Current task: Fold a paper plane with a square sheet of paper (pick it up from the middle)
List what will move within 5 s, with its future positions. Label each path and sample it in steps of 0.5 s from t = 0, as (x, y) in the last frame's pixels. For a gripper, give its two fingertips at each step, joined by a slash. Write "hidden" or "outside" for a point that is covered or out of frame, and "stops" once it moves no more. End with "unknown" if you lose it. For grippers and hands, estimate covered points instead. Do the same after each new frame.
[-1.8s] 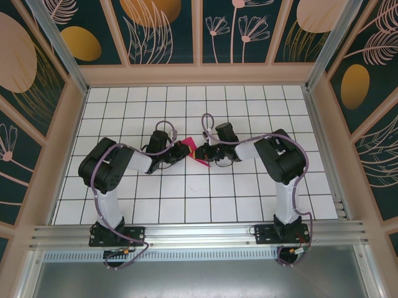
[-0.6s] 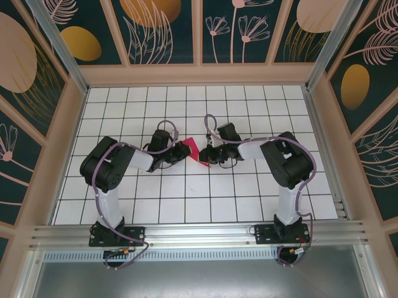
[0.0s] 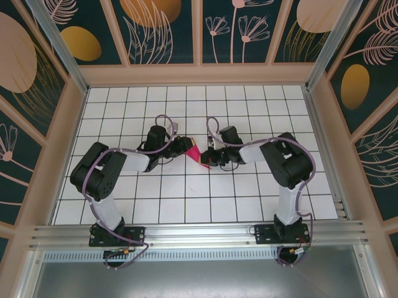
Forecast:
robot's left gripper: (192, 145)/(194, 143) (193, 154)/(194, 153) (196, 155)/(196, 154) (197, 154)/(197, 154) (197, 154)/(197, 154) (197, 154)/(197, 154) (197, 154)/(198, 153) (201, 153)/(202, 152) (200, 157)/(201, 157) stops
robot's right gripper: (200, 161)/(200, 161) (201, 161)/(201, 161) (202, 160)/(202, 160) (202, 160)/(202, 160) (203, 161)/(206, 162) (205, 163)/(206, 163) (206, 164)/(206, 164) (205, 164)/(206, 164) (205, 164)/(206, 165) (205, 165)/(207, 165) (207, 166)/(208, 167)

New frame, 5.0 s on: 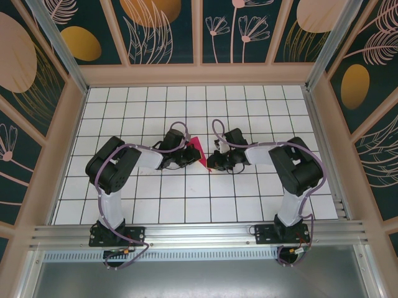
robot's left gripper: (200, 157)/(201, 157) (200, 157)/(201, 157) (200, 157)/(201, 157) (200, 157)/(200, 157) (200, 157)/(200, 157) (200, 157)/(200, 157) (200, 157)/(201, 157) (200, 155)/(201, 154) (197, 150)/(199, 150) (195, 151)/(196, 151) (193, 149)/(194, 149)
robot's right gripper: (207, 166)/(208, 167) (205, 158)/(207, 158) (203, 165)/(203, 165) (204, 166)/(204, 166) (207, 169)/(208, 169) (213, 173)/(213, 173) (206, 163)/(206, 163) stops

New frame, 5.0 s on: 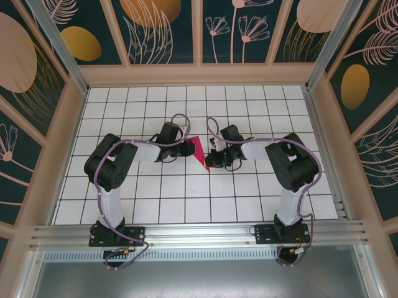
pink folded paper plane: (196, 149) (196, 148) (196, 148) (196, 148) (196, 147) (196, 147) (195, 148) (195, 148) (206, 144) (216, 142) (213, 149)
robot's left gripper: (193, 149)/(194, 149) (186, 139)/(187, 139) (184, 136)/(185, 136) (173, 130)/(178, 128) (175, 131)/(184, 127) (189, 138)/(201, 136) (189, 145)/(196, 144) (190, 146)/(191, 146) (196, 135)/(197, 135) (210, 139)/(210, 139) (204, 147)/(204, 147)
robot's right gripper: (206, 166)/(207, 166) (206, 166)/(207, 166) (206, 166)/(207, 166) (205, 161)/(207, 162) (211, 133)/(221, 135) (229, 135)/(241, 139) (229, 133)/(241, 138) (229, 134)/(240, 138) (232, 133)/(241, 138) (227, 133)/(231, 135) (216, 142)/(222, 144)

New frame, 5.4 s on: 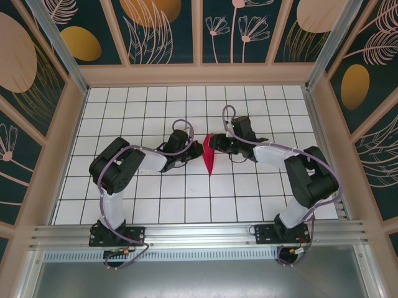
pink folded paper plane: (211, 151) (211, 152) (211, 152) (211, 152) (211, 152) (211, 152) (211, 152) (213, 152) (216, 148) (215, 146) (211, 133)
robot's left gripper: (202, 149)/(203, 149) (202, 149)/(203, 148) (202, 149)/(202, 149) (201, 150)/(202, 149) (201, 150)/(202, 149) (201, 150)/(202, 149) (202, 150)/(202, 150) (200, 148)/(202, 147) (176, 142)/(187, 136) (170, 146)/(185, 138) (160, 144)/(177, 135)
robot's right gripper: (210, 143)/(215, 145) (210, 147)/(217, 149) (210, 149)/(220, 152) (208, 151)/(219, 154) (207, 153)/(218, 155) (207, 157)/(215, 160) (207, 159)/(214, 161) (213, 157)/(213, 157) (217, 151)/(218, 151) (217, 151)/(219, 152) (211, 134)/(212, 134)

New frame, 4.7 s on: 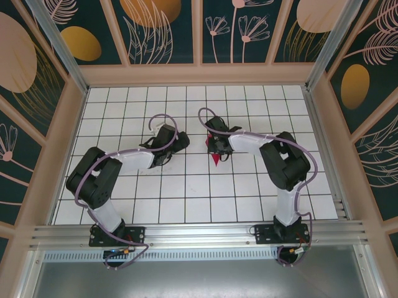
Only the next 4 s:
pink folded paper plane: (215, 145) (207, 124) stops
robot's left gripper: (166, 147)/(183, 138) (157, 146)/(174, 137) (156, 149)/(174, 139) (156, 142)/(174, 133) (126, 125)/(146, 115) (99, 145)/(121, 136) (104, 138)/(126, 133) (106, 137)/(128, 134) (108, 136)/(129, 134)
robot's right gripper: (216, 149)/(217, 149) (208, 127)/(209, 127) (207, 128)/(209, 128) (203, 122)/(213, 122) (246, 99)/(268, 106) (285, 142)/(304, 153) (276, 133)/(297, 140) (270, 133)/(291, 138) (270, 133)/(291, 136)

